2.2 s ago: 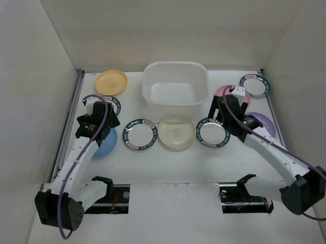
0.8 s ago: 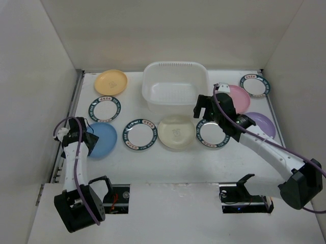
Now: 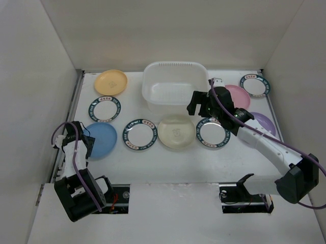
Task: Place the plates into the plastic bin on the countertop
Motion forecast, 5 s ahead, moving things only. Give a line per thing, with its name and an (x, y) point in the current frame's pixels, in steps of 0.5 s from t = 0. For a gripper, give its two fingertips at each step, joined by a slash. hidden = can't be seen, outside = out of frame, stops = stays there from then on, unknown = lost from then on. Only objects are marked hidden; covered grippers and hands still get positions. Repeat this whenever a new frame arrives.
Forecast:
blue plate: (100, 140) (97, 136) (95, 133) (105, 111) (139, 71) (174, 74) (182, 93) stops
robot's left gripper: (86, 162)/(90, 147) (87, 159)/(89, 151) (87, 153)/(87, 152) (80, 130)/(80, 129) (130, 75)/(131, 74) (157, 74)/(158, 73) (167, 91)/(168, 90) (155, 80)/(171, 79) (110, 56)/(128, 49) (105, 67)/(121, 58) (103, 67)/(119, 58)
robot's right gripper: (188, 107)/(205, 108) (184, 107)/(201, 107) (183, 107)/(200, 108) (183, 108)/(199, 110) (207, 108)/(224, 113) (231, 112)/(248, 121) (241, 117)/(257, 128) (252, 126)/(264, 141) (255, 139)/(258, 156) (257, 141)/(256, 155) (256, 139)/(256, 148)

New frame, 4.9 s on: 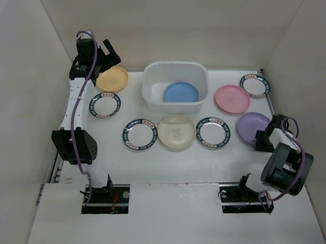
purple plate: (256, 128) (256, 124) (242, 104) (206, 78) (185, 89) (182, 94) stops
green-rimmed white plate: (140, 134) (140, 134) (140, 134) (140, 134) (140, 134) (140, 134) (140, 134) (141, 133) (140, 131) (134, 112) (145, 80)
robot's left gripper: (103, 67)/(119, 58) (102, 68)/(118, 58) (102, 67)/(118, 57) (103, 88)/(119, 78) (97, 117)/(113, 106) (106, 136)/(122, 125) (120, 146)/(132, 137) (129, 144)/(133, 139) (131, 141)/(132, 140) (118, 128)/(119, 127) (130, 76)/(131, 75)
robot's right gripper: (256, 139)/(256, 148) (256, 139)/(256, 139) (255, 127)/(255, 127) (213, 78)/(213, 78) (200, 94)/(200, 94) (192, 86)/(205, 90) (201, 87)/(215, 90) (200, 91)/(214, 94) (200, 94)/(213, 96) (199, 94)/(213, 96) (217, 112)/(231, 117)

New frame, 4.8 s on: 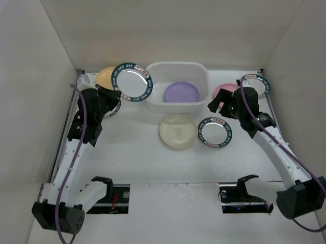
green-rimmed white plate: (132, 82) (165, 77) (178, 81) (178, 92) (178, 95) (178, 95) (178, 95) (178, 95) (178, 95) (178, 95) hidden
green-rimmed white plate: (214, 132) (214, 132) (214, 132) (214, 132) (214, 132) (212, 127) (228, 121) (215, 88) (188, 78) (181, 89) (179, 93)
robot's left gripper: (119, 92)/(120, 91) (153, 81)/(153, 81) (165, 83)/(165, 83) (161, 92)/(173, 86) (151, 75)/(166, 70) (132, 74)/(150, 68) (120, 89)/(138, 82) (121, 112)/(138, 105) (128, 129)/(145, 123) (141, 133)/(157, 127) (153, 137)/(165, 133)
robot's right gripper: (209, 105)/(223, 109) (225, 120)/(239, 127) (230, 132)/(243, 142) (228, 139)/(237, 150) (226, 138)/(232, 148) (225, 136)/(225, 137) (238, 131)/(238, 131) (234, 96)/(234, 96) (202, 79)/(202, 79) (191, 86)/(193, 87) (189, 84)/(202, 89)

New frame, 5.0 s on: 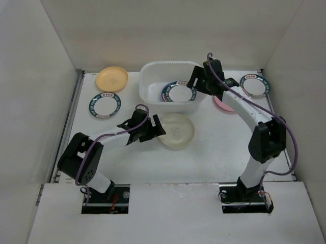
cream plate: (175, 131) (178, 136) (168, 114) (163, 83) (169, 84) (176, 89) (179, 90) stops
pink plate: (231, 97) (231, 97) (231, 97) (231, 97) (231, 97) (231, 97) (231, 97) (231, 97) (225, 74) (191, 53) (178, 79)
robot's left gripper: (153, 137)/(165, 133) (161, 137)/(162, 137) (147, 119)/(148, 119) (145, 84)/(146, 84) (152, 83)/(154, 82) (152, 90)/(167, 87) (119, 59)/(139, 54) (102, 94)/(122, 86) (98, 119)/(116, 109) (97, 135)/(110, 121) (93, 132)/(103, 116)
robot's right gripper: (189, 84)/(202, 89) (209, 89)/(222, 95) (227, 116)/(238, 125) (238, 116)/(247, 128) (241, 117)/(249, 129) (240, 119)/(246, 131) (240, 106)/(244, 117) (238, 111)/(238, 113) (235, 101)/(235, 101) (199, 58)/(199, 58) (193, 89)/(194, 89)

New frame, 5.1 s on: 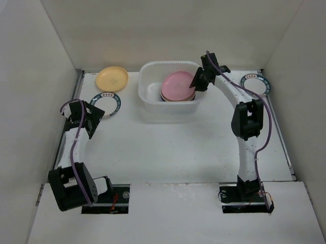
green-rimmed white plate: (105, 105) (105, 105) (105, 105) (109, 99) (115, 63) (164, 79) (176, 88) stops
robot's left gripper: (94, 130)/(102, 114) (97, 124)/(104, 111) (102, 117)/(104, 109) (104, 118)/(104, 117) (106, 66)/(106, 65) (153, 80)/(154, 79) (165, 89)/(167, 88) (153, 87)/(167, 79) (113, 73)/(127, 62) (101, 85)/(115, 73) (98, 87)/(112, 74)
robot's right gripper: (191, 88)/(195, 90) (194, 77)/(206, 82) (203, 89)/(215, 94) (208, 88)/(219, 94) (219, 96)/(230, 104) (246, 100)/(255, 111) (259, 101)/(262, 115) (256, 100)/(255, 113) (256, 90)/(253, 101) (254, 88)/(251, 96) (251, 90)/(251, 90)

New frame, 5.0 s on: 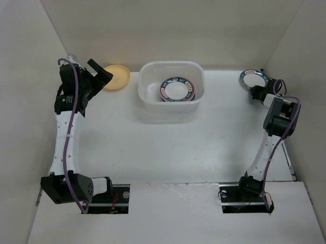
green-rimmed white plate: (254, 80) (225, 79) (182, 66) (175, 88) (177, 91) (177, 91) (177, 91) (177, 91) (177, 91) (177, 91) hidden
yellow plate: (114, 77) (114, 77) (114, 77) (114, 77) (114, 77) (114, 77) (114, 78) (130, 70) (167, 61) (181, 83) (180, 87)
robot's left gripper: (98, 87)/(112, 74) (99, 95)/(112, 81) (100, 104)/(110, 90) (102, 105)/(110, 91) (104, 101)/(111, 87) (107, 93)/(110, 85) (108, 89)/(108, 88) (99, 73)/(99, 72) (162, 77)/(163, 77) (165, 84)/(167, 83) (151, 83)/(167, 78)
robot's right gripper: (251, 90)/(251, 90) (229, 83)/(229, 83) (190, 68)/(190, 68) (185, 95)/(185, 95) (187, 84)/(198, 92) (201, 90)/(212, 98) (209, 93)/(219, 102) (209, 96)/(219, 104) (215, 104)/(226, 112) (220, 111)/(231, 119) (218, 107)/(231, 115)

